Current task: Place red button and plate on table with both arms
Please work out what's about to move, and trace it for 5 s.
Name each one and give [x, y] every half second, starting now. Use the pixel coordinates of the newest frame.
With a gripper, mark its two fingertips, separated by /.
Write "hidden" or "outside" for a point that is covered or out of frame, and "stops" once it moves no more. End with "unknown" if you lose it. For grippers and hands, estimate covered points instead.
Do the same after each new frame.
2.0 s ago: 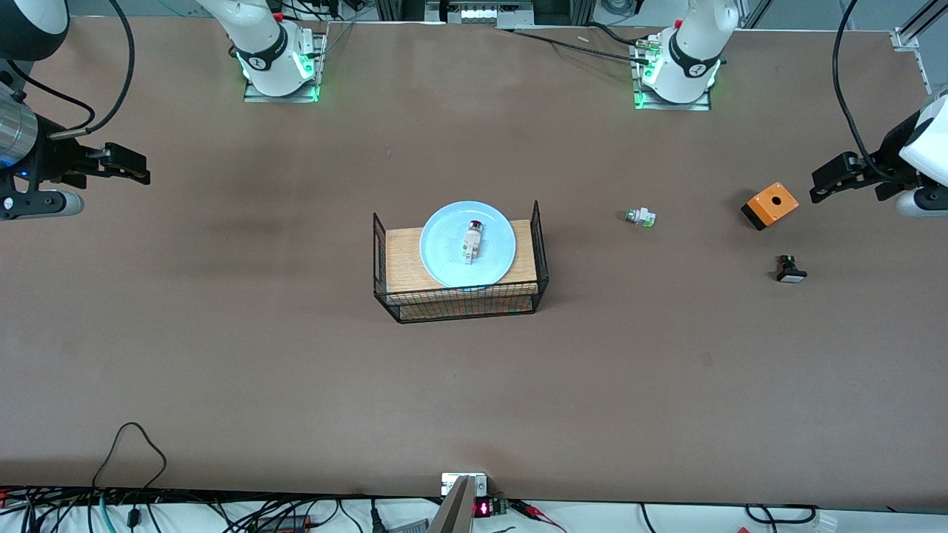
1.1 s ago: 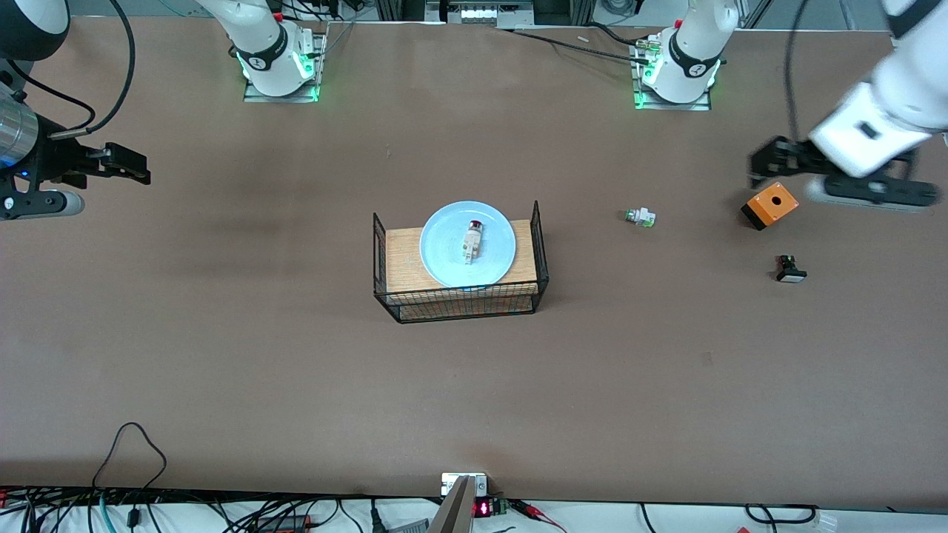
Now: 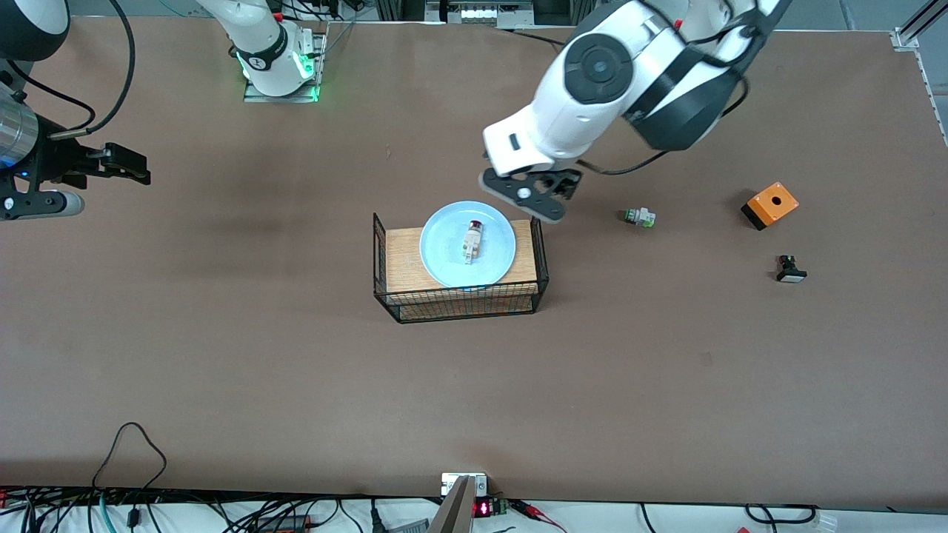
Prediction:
red button: [472, 241] [472, 241] hidden hidden hidden hidden hidden [643, 237] [759, 261] [801, 268] [793, 266]
robot's left gripper: [499, 170]/[544, 193] [469, 200]/[511, 224] [455, 219]/[494, 243] [452, 226]/[490, 249] [455, 231]/[490, 252] [466, 240]/[479, 249] [473, 243]/[487, 252] [573, 213]/[593, 220] [756, 254]/[777, 259] [792, 254]/[812, 258] [777, 252]/[798, 255]
robot's right gripper: [87, 183]/[145, 179] [87, 183]/[146, 179] [87, 183]/[146, 179] [87, 183]/[146, 179] [87, 183]/[146, 179] [87, 183]/[146, 179] [87, 183]/[146, 179] [113, 184]/[172, 178] [155, 174]/[209, 177] [211, 161]/[258, 176] [277, 188]/[324, 200]

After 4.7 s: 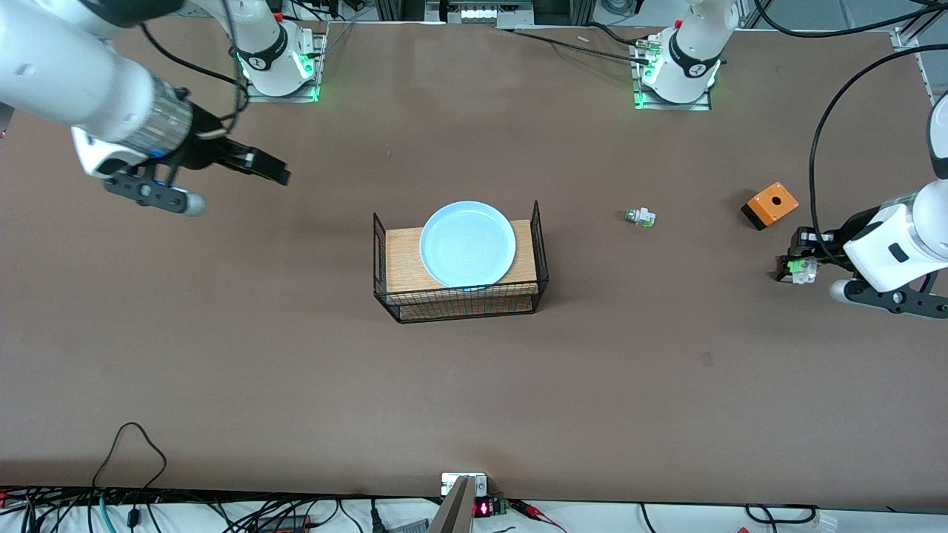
red button: [801, 268] [790, 265] [778, 261] [766, 258] [724, 250] [703, 252] stops
robot's left gripper: [791, 255]/[811, 259] [774, 248]/[795, 250] [781, 249]/[800, 250] [758, 250]/[775, 251] [716, 245]/[731, 246] [696, 250]/[710, 251] [688, 251]/[715, 254] [719, 250]/[765, 255] [775, 256]/[830, 260] [805, 224]/[866, 225] [811, 226]/[873, 227]
robot's right gripper: [236, 165]/[283, 179] [303, 191]/[347, 207] [378, 198]/[417, 222] [398, 215]/[433, 242] [406, 234]/[438, 261] [408, 235]/[441, 258] [418, 237]/[442, 252] [432, 233]/[436, 236] [439, 228]/[441, 230] [432, 219]/[433, 220] [427, 205]/[428, 206]

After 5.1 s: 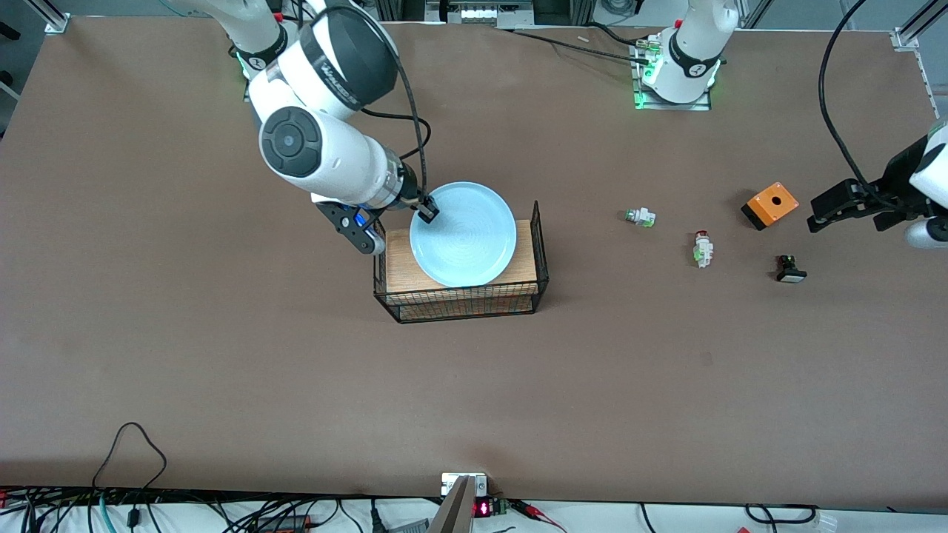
light blue plate: [464, 234] [422, 219] [373, 209] [283, 227] [207, 245] [199, 265] [195, 282] [196, 289] stops
robot's left gripper: [812, 227]/[873, 226] [812, 225]/[873, 223] [804, 222]/[865, 221] [806, 212]/[867, 211] [804, 210]/[866, 210] [801, 201]/[862, 201] stops
robot's right gripper: [427, 201]/[428, 202] [406, 186]/[407, 187] [326, 177]/[328, 178] [205, 213]/[207, 214] [164, 240]/[164, 241] [164, 261]/[165, 261] [156, 282]/[157, 282] [159, 288]/[160, 288] [157, 294]/[169, 294] [129, 277]/[143, 276] [87, 277]/[121, 266]

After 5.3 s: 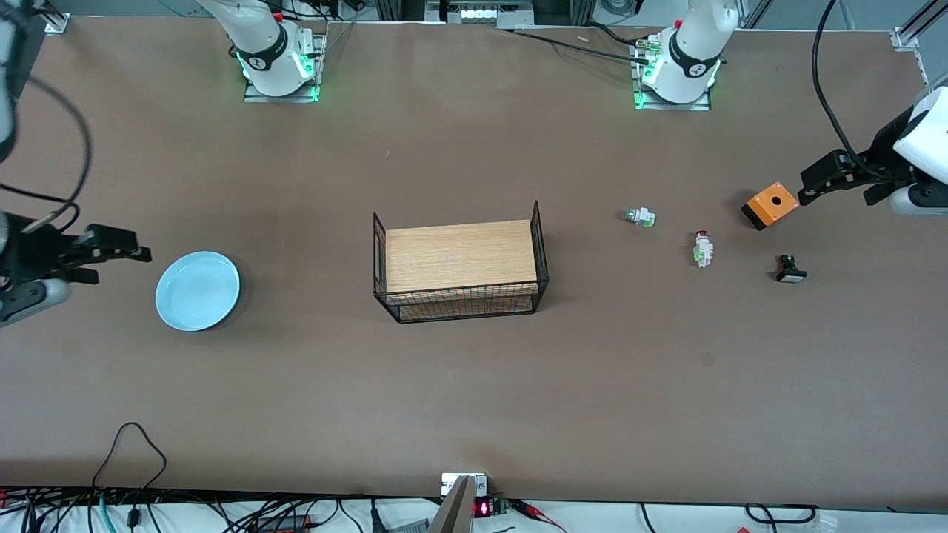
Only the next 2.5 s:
robot's left gripper: [802, 200]/[863, 200] [803, 201]/[864, 201] [812, 202]/[873, 201] [825, 204]/[884, 201] [819, 203]/[878, 202] [810, 203]/[871, 203]
robot's right gripper: [99, 277]/[147, 257] [109, 253]/[165, 242] [98, 237]/[155, 230] [105, 209]/[163, 201] [113, 194]/[171, 185] [110, 172]/[168, 164]

